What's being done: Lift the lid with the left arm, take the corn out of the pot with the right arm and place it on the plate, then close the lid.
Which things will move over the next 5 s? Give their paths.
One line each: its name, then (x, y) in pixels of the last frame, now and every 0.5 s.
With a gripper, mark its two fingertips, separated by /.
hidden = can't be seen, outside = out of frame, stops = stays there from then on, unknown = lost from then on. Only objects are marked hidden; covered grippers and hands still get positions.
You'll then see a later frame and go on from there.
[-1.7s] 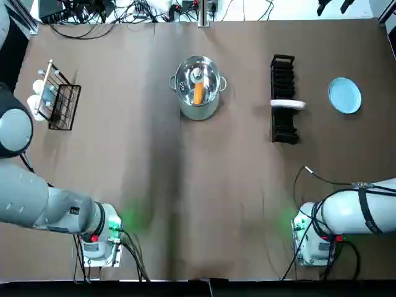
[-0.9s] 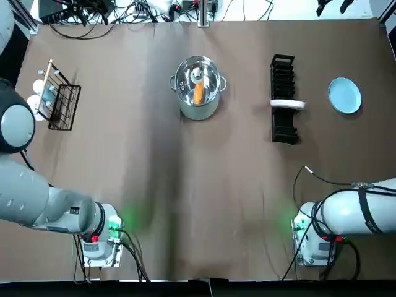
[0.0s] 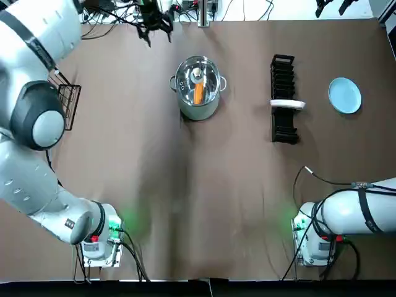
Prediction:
glass pot lid: (197, 80) (197, 80) (197, 80) (197, 80) (197, 80) (197, 80) (197, 81) (198, 81) (198, 81) (197, 74) (169, 64)
left gripper: (150, 47)/(170, 42) (170, 59)/(189, 56) (178, 65)/(197, 63) (185, 71)/(203, 69) (190, 74)/(205, 72) (193, 75)/(203, 73) (193, 75)/(203, 73) (194, 74)/(203, 72) (194, 74)/(203, 72) (192, 66)/(202, 64) (164, 56)/(174, 54)
right gripper: (317, 17)/(341, 15) (317, 18)/(340, 15) (316, 18)/(340, 15) (315, 18)/(339, 15) (315, 19)/(338, 15) (314, 19)/(338, 16) (313, 19)/(336, 16) (311, 19)/(334, 16) (311, 19)/(334, 16) (312, 20)/(335, 17) (277, 30)/(299, 29)

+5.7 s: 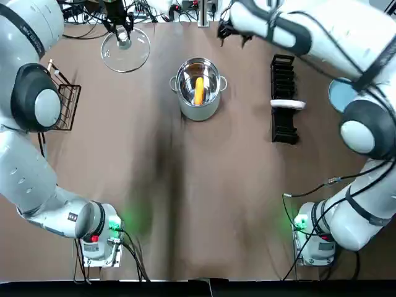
glass pot lid: (126, 50) (117, 51) (115, 52) (114, 54) (113, 55) (113, 58) (115, 61) (116, 63) stops
orange-yellow corn cob: (199, 91) (199, 91) (199, 91) (199, 91) (199, 91) (199, 89) (200, 82) (213, 59) (249, 36) (298, 35) (330, 46)
left gripper: (118, 41)/(129, 39) (110, 42)/(121, 40) (108, 43)/(119, 41) (107, 45)/(118, 43) (105, 46)/(116, 45) (106, 48)/(117, 47) (107, 52)/(118, 51) (109, 54)/(119, 53) stops
right gripper: (222, 46)/(242, 48) (194, 68)/(213, 70) (191, 83)/(208, 85) (192, 90)/(206, 92) (194, 90)/(205, 92) (194, 88)/(204, 89) (195, 80)/(205, 82) (208, 57)/(219, 58) (244, 35)/(254, 36) (293, 35)/(304, 35) (325, 47)/(335, 46)

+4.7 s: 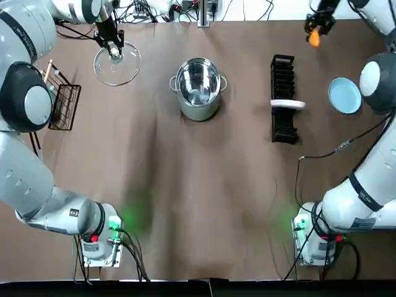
glass pot lid: (118, 64) (119, 64) (119, 64) (119, 64) (119, 65) (119, 65) (122, 62) (139, 60) (164, 63) (182, 67) (196, 70)
orange-yellow corn cob: (314, 34) (337, 51) (345, 70) (346, 79) (346, 86) (346, 93) stops
left gripper: (111, 55)/(121, 53) (112, 56)/(123, 54) (112, 56)/(123, 54) (112, 56)/(123, 54) (112, 56)/(123, 54) (112, 56)/(123, 54) (115, 53)/(125, 51) (132, 51)/(143, 48) (157, 55)/(168, 52) (176, 59)/(186, 56) (189, 62)/(199, 59)
right gripper: (309, 35)/(320, 34) (332, 53)/(342, 51) (340, 72)/(350, 70) (341, 82)/(352, 79) (339, 88)/(353, 86) (337, 94)/(355, 92) (338, 86)/(355, 87) (339, 51)/(358, 48) (331, 22)/(351, 20) (328, 16)/(349, 13) (328, 20)/(350, 14)

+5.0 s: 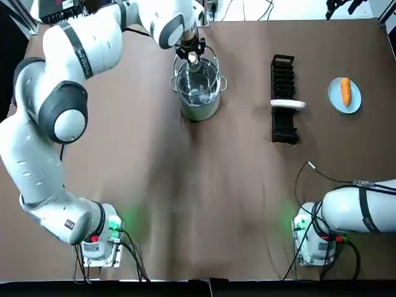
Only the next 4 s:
glass pot lid: (196, 70) (199, 76) (199, 80) stops
left gripper: (189, 62)/(199, 59) (192, 68)/(202, 66) (193, 71)/(203, 69) (193, 73)/(203, 71) (193, 74)/(203, 71) (188, 74)/(206, 71) (184, 65)/(204, 62) (146, 33)/(167, 31) (104, 24)/(125, 23)
right gripper: (328, 20)/(350, 14) (333, 24)/(356, 19) (335, 25)/(359, 20) (336, 26)/(359, 21) (335, 26)/(360, 22) (341, 22)/(366, 20) (340, 22)/(364, 19) (337, 22)/(362, 19) (327, 23)/(350, 18)

